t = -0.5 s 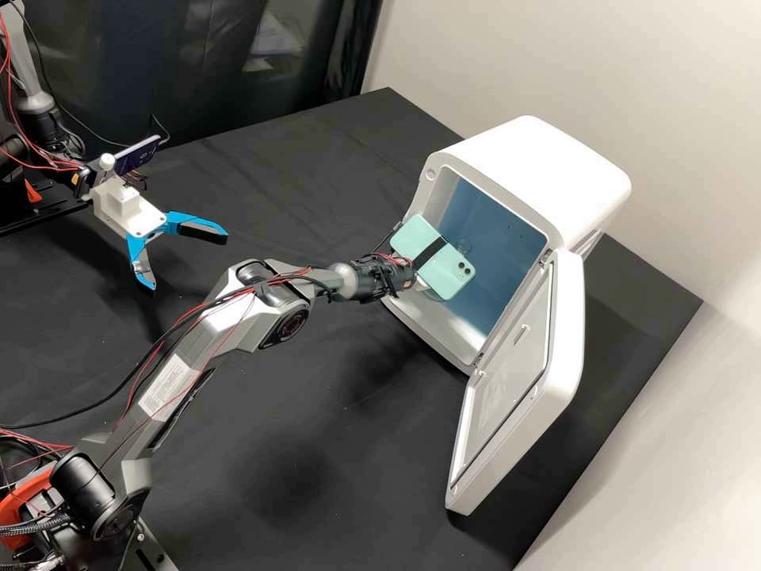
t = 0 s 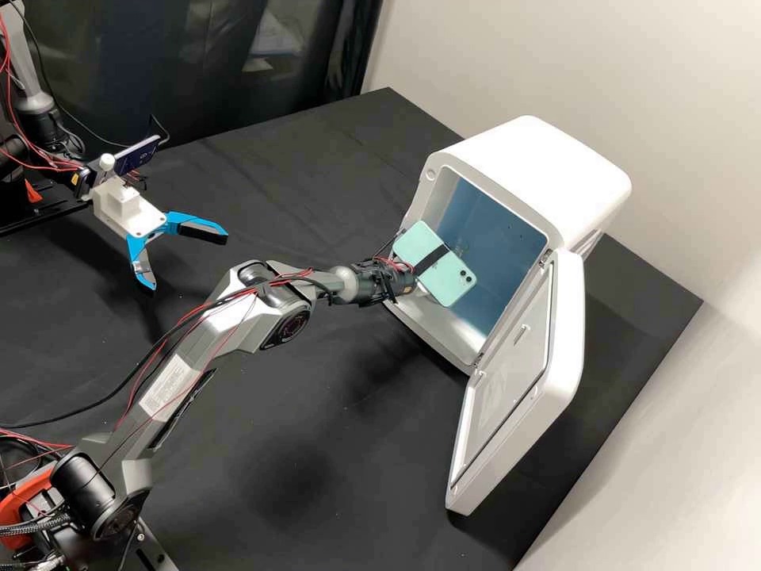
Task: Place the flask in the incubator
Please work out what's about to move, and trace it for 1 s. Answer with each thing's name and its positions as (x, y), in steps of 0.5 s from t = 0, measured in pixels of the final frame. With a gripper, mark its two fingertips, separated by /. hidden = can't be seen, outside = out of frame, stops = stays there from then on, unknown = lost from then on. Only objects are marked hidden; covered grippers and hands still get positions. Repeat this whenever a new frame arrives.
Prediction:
right gripper: (460, 266)/(476, 282) (457, 265)/(481, 293) (452, 262)/(491, 304)

